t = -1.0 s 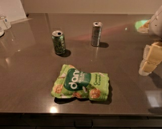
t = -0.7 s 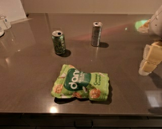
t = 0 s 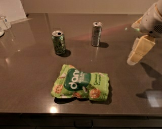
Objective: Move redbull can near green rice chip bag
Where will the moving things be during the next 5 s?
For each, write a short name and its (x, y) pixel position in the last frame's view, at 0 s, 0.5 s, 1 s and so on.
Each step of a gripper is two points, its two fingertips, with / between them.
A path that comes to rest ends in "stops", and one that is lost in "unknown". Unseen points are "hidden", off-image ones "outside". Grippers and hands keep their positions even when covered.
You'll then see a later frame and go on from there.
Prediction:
silver Red Bull can: (96, 34) (96, 34) (96, 34) (96, 34) (96, 34) (97, 34) (97, 34) (97, 37) (97, 40) (98, 49) (97, 55)
robot gripper: (130, 63)/(132, 26) (119, 53)/(126, 22) (108, 45)/(118, 20) (99, 40)/(111, 19) (94, 37)/(106, 19) (93, 35)/(102, 21) (95, 32)/(98, 24) (95, 34)/(99, 26) (96, 37)/(99, 27) (97, 46)/(99, 35) (96, 53)/(98, 41)

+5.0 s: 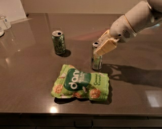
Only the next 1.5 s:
robot gripper: (96, 53)/(98, 41) (96, 57)/(98, 41) (96, 60)/(99, 41) (96, 62)/(99, 41)

